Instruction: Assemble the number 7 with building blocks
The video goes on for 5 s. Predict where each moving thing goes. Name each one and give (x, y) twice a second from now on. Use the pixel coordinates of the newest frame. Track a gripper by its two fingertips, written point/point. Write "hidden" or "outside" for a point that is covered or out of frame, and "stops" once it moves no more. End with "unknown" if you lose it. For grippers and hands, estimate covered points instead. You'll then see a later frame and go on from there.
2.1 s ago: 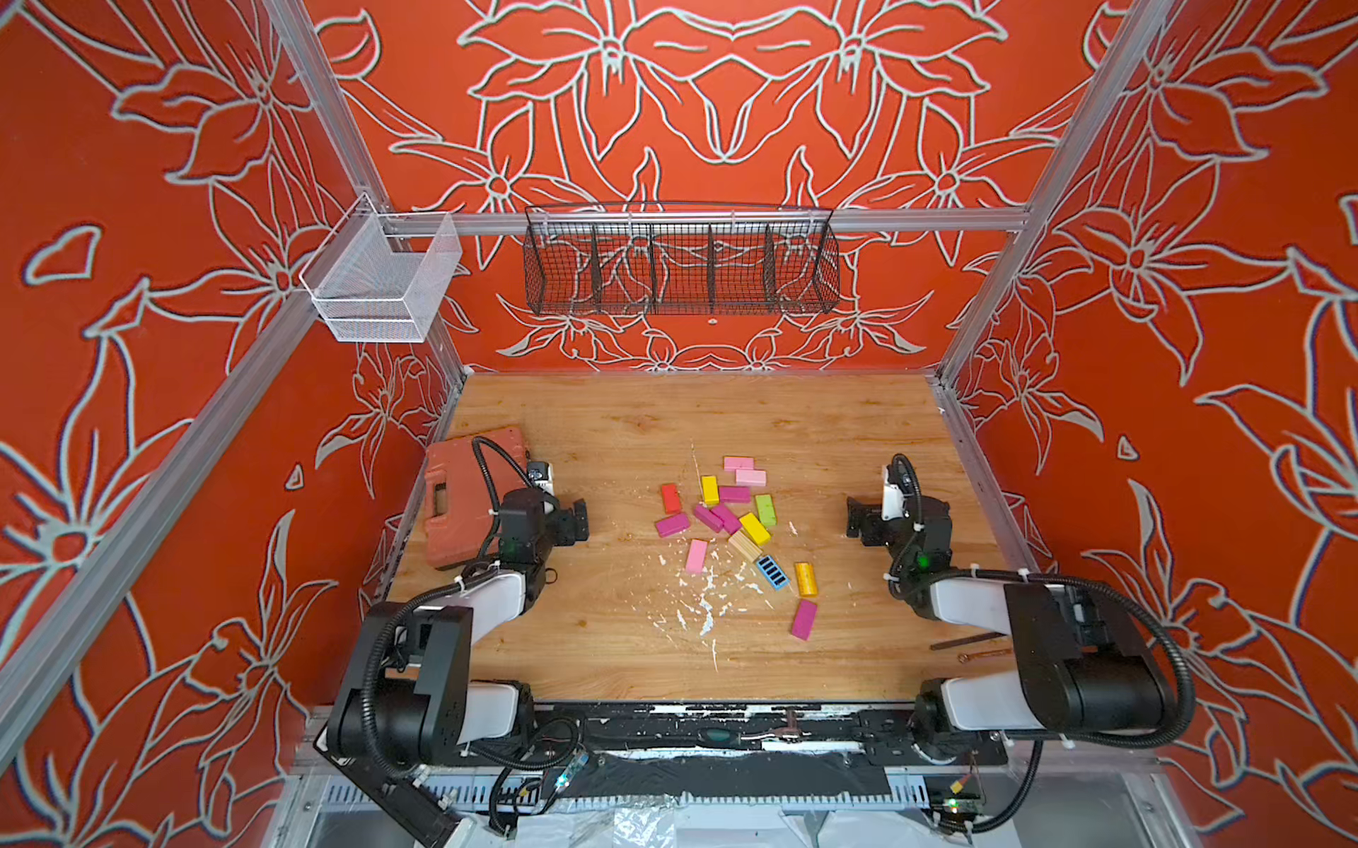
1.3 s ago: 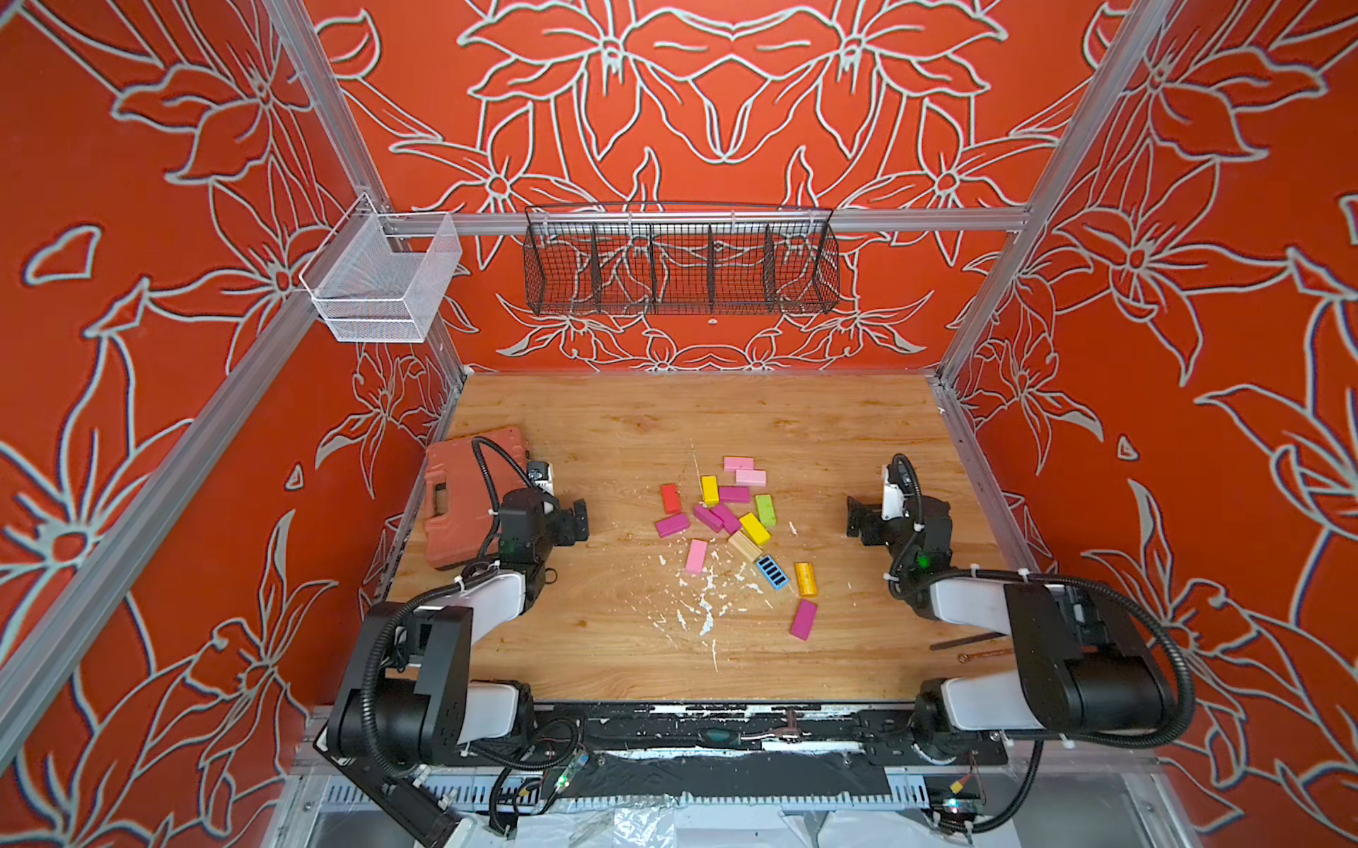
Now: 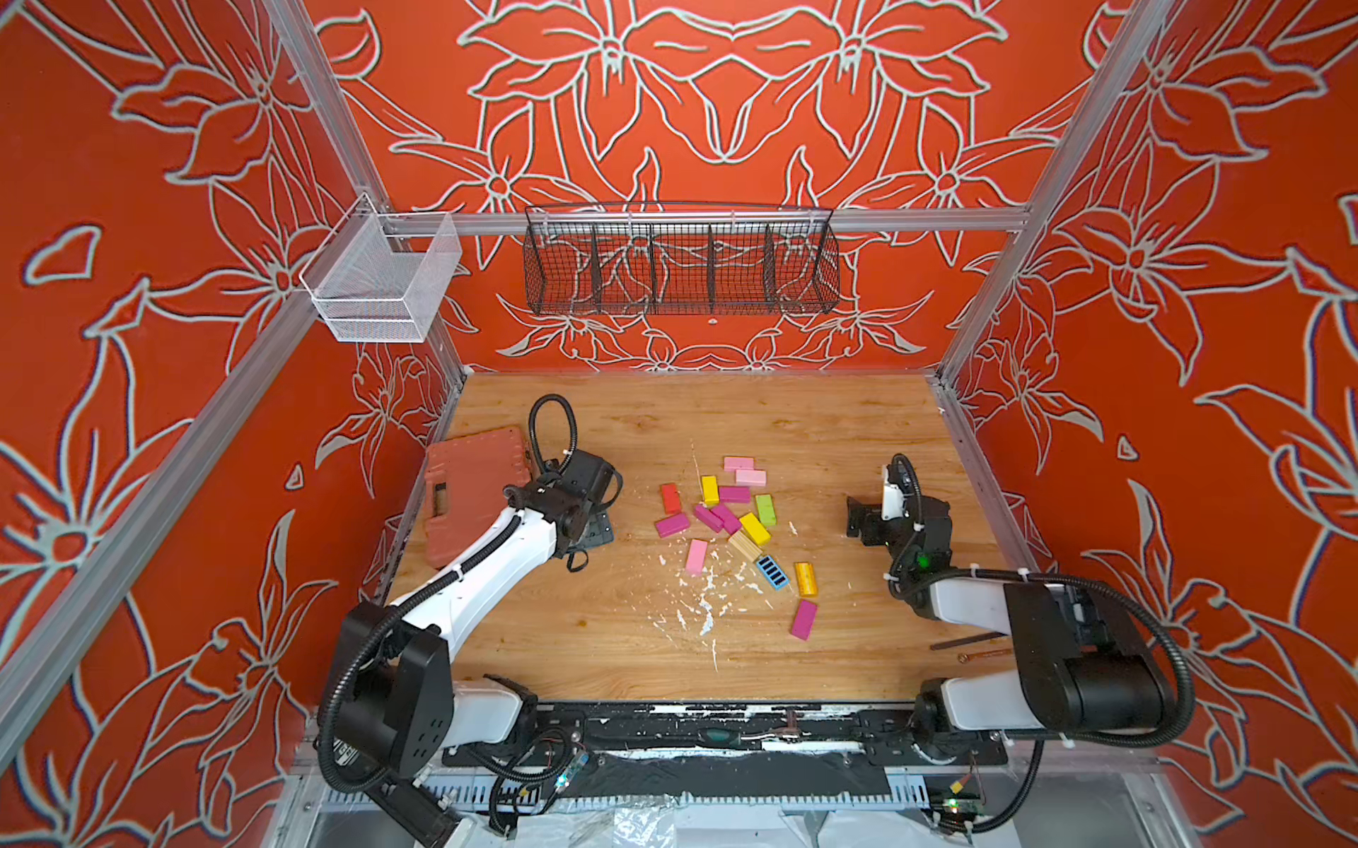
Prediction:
left gripper: (611, 541)/(607, 515) (628, 538)/(622, 508) (651, 522)/(646, 489) (646, 531)/(642, 495) (641, 536)/(637, 498) (641, 536)/(637, 499) (641, 536)/(637, 499) (642, 536)/(637, 498) stops
right gripper: (849, 534)/(849, 502) (839, 516)/(837, 483) (791, 508)/(780, 481) (744, 502)/(733, 479) (736, 498)/(729, 469) (736, 489)/(731, 459) (735, 484)/(732, 462) (753, 484)/(751, 466) (782, 485)/(779, 466) (819, 491)/(819, 471) (826, 494)/(824, 471)

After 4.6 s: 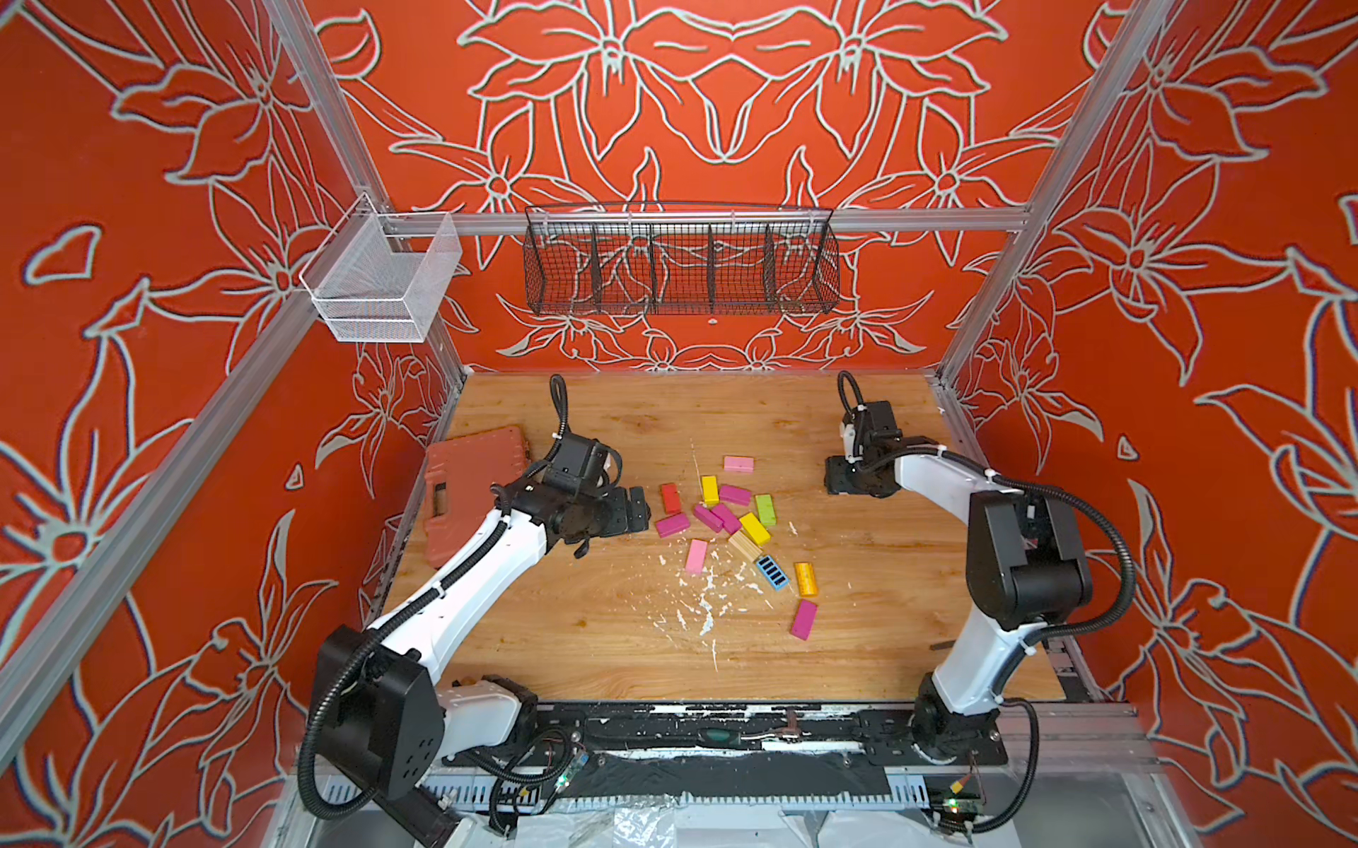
left gripper: (647, 528)/(643, 490) (648, 527)/(644, 490) (649, 526)/(645, 490) (648, 527)/(644, 490) (643, 533)/(639, 494) (635, 545)/(631, 505) (628, 555)/(624, 515) stops
right gripper: (828, 492)/(828, 473) (825, 495)/(823, 471) (823, 498)/(819, 469) (812, 495)/(807, 464) (781, 486)/(775, 456) (730, 486)/(726, 456) (717, 477)/(715, 447) (716, 476)/(714, 451) (717, 471)/(715, 454) (714, 471)/(712, 452) (742, 480)/(738, 459)

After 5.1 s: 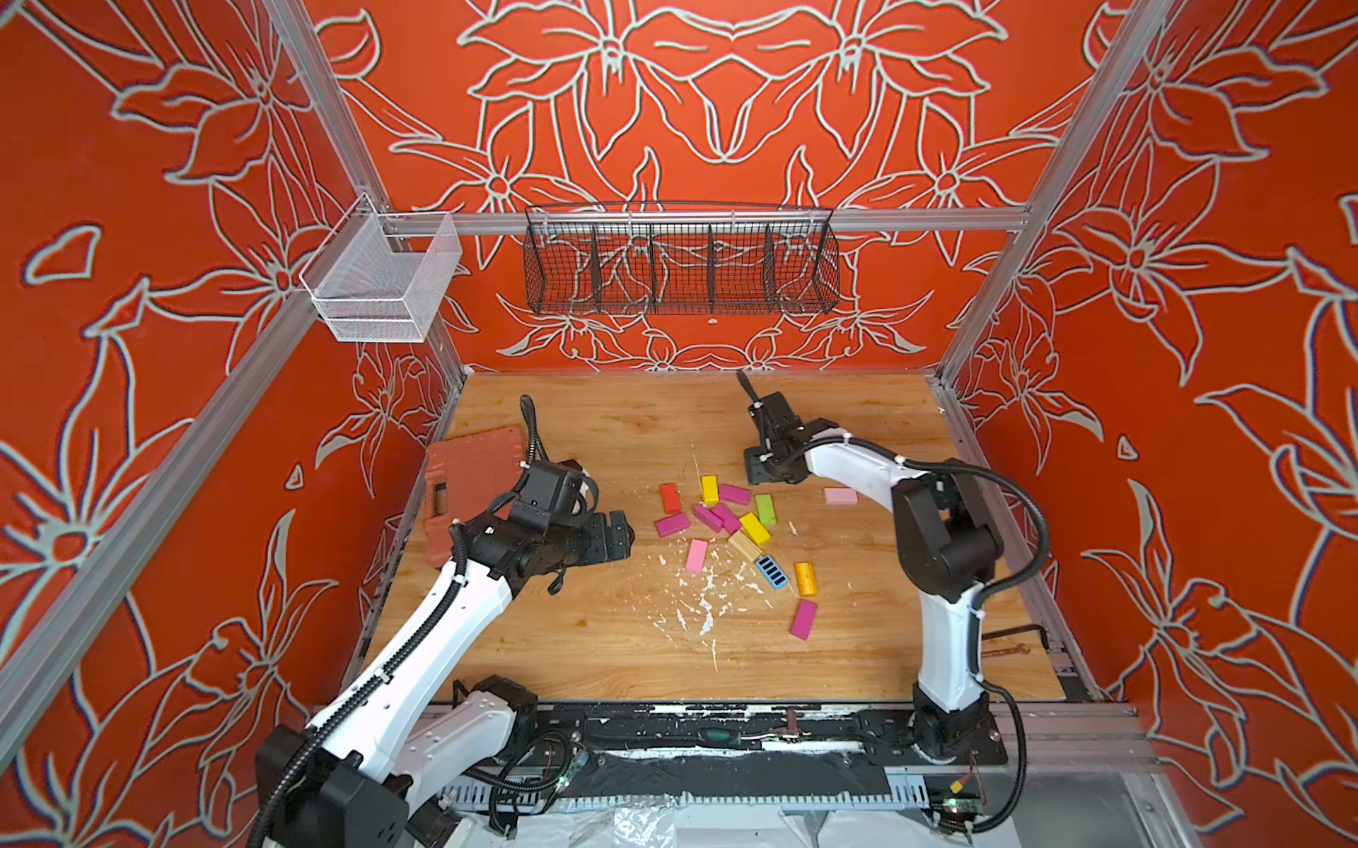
right gripper: (751, 483)/(747, 462) (836, 490)/(834, 471) (862, 499)/(860, 480) (867, 484)/(863, 456) (836, 489)/(835, 458) (815, 495)/(815, 464) (810, 497)/(809, 472) (820, 485)/(817, 468) (830, 475)/(827, 458) (829, 477)/(826, 453) (823, 471)/(820, 444)

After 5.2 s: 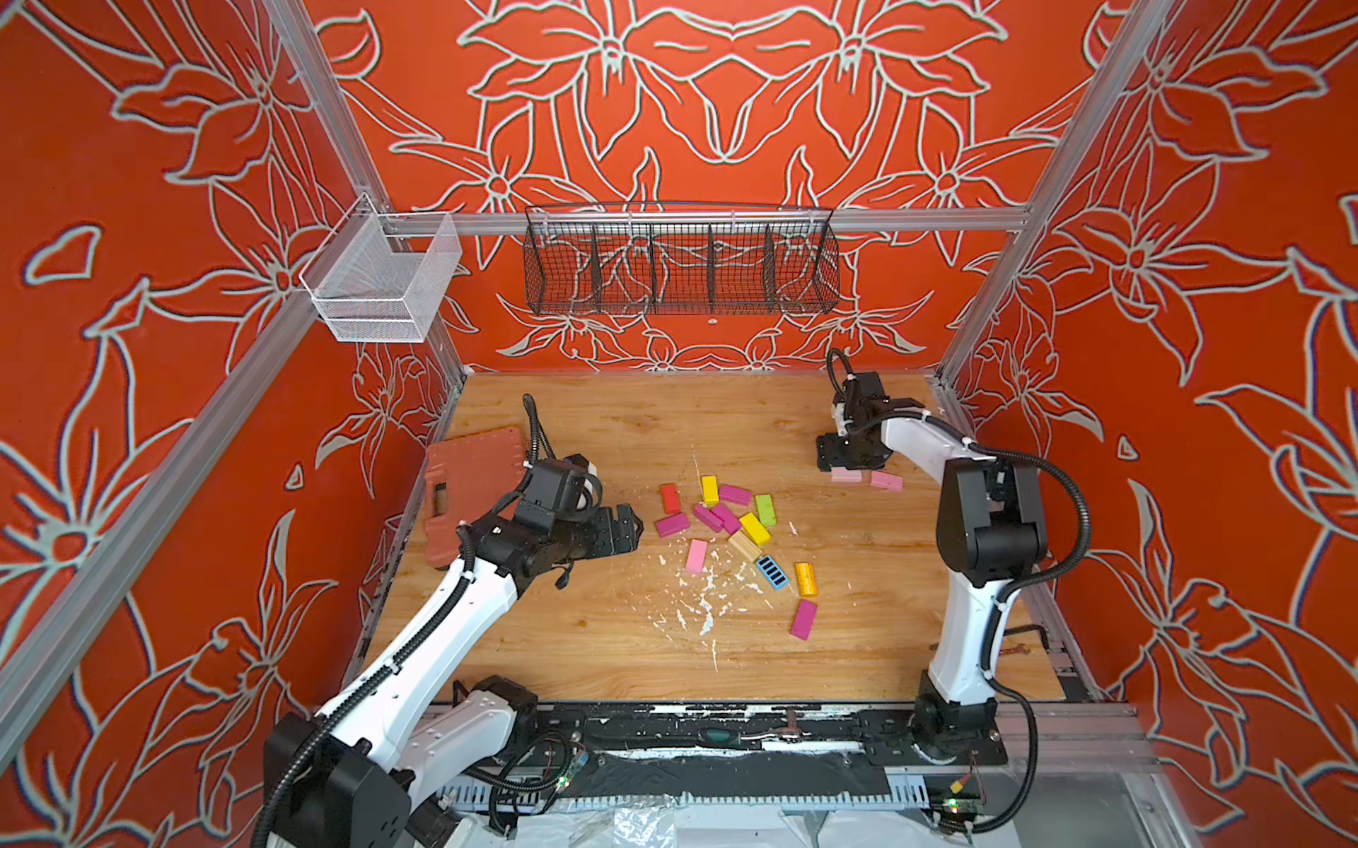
light pink block: (847, 475) (847, 475) (847, 475) (848, 476) (853, 480) (858, 483) (859, 486) (872, 490) (872, 490) (862, 509) hidden
right gripper: (821, 469)/(817, 441) (815, 470)/(811, 447) (813, 471)/(808, 452) (825, 472)/(819, 453) (834, 476)/(828, 458) (841, 478)/(834, 461) (842, 479)/(839, 462) (859, 475)/(859, 460) (853, 473)/(857, 456) (830, 494)/(834, 473) (851, 524)/(851, 492)

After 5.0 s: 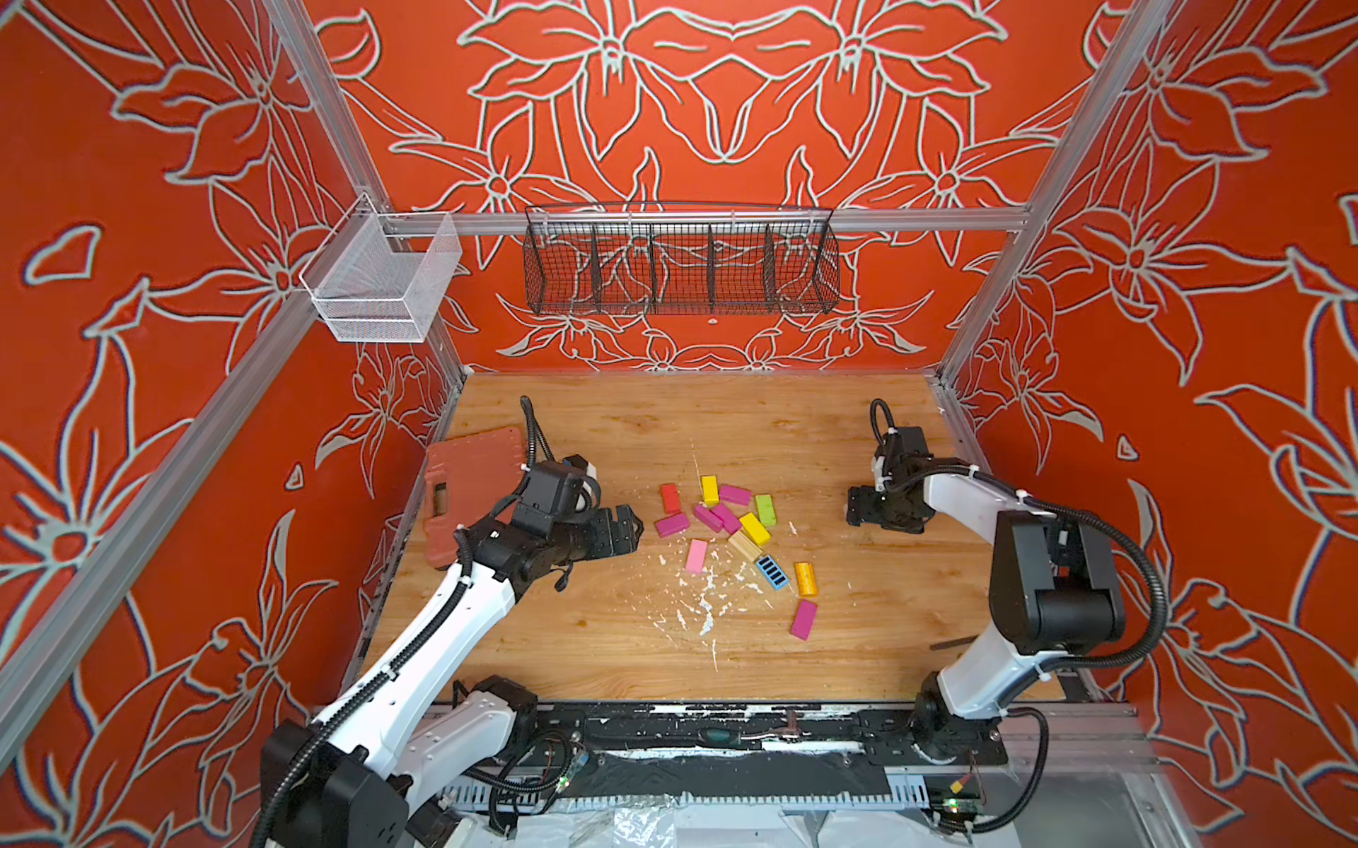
light pink block: hidden (862, 509) (855, 509) (857, 484) (864, 481) (864, 481) (864, 481) hidden hidden (872, 479) (872, 479)
right gripper: (851, 524)/(851, 492) (840, 515)/(840, 485) (838, 511)/(836, 492) (840, 483)/(838, 465) (847, 479)/(842, 462) (842, 479)/(838, 449) (813, 481)/(811, 452) (811, 487)/(809, 457) (832, 477)/(834, 448) (874, 464)/(883, 438) (889, 467)/(903, 441)

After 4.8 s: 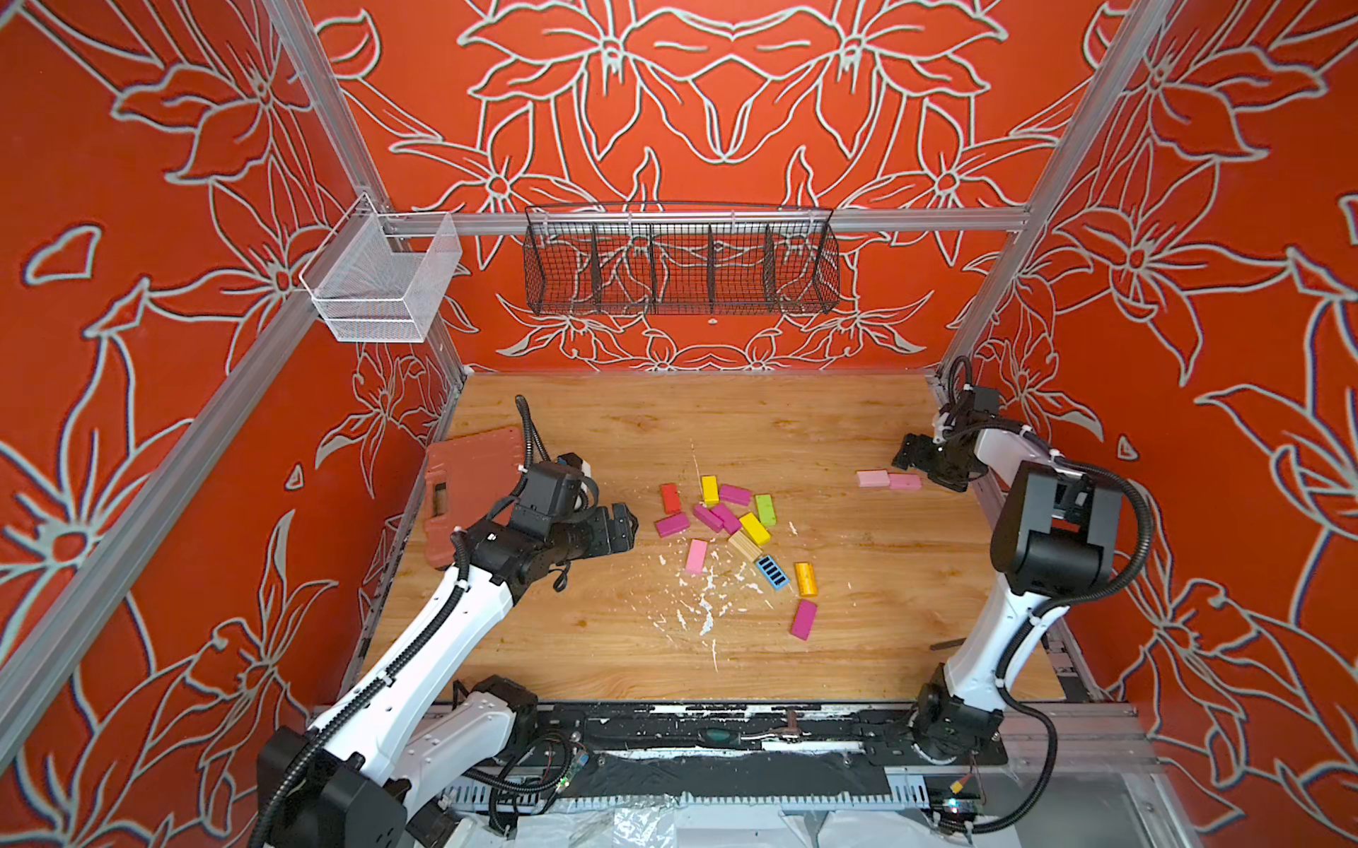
orange-yellow block: (806, 579) (806, 579) (806, 579) (806, 579) (806, 579) (806, 579) (806, 579) (823, 558) (873, 531) (902, 490) (912, 496)
right gripper: (893, 464)/(906, 439) (883, 471)/(898, 445) (877, 469)/(891, 444) (874, 468)/(886, 441) (850, 499)/(855, 468) (808, 572)/(801, 535) (801, 589)/(794, 559) (814, 561)/(807, 535) (864, 528)/(860, 504) (891, 488)/(887, 466) (902, 494)/(898, 471)

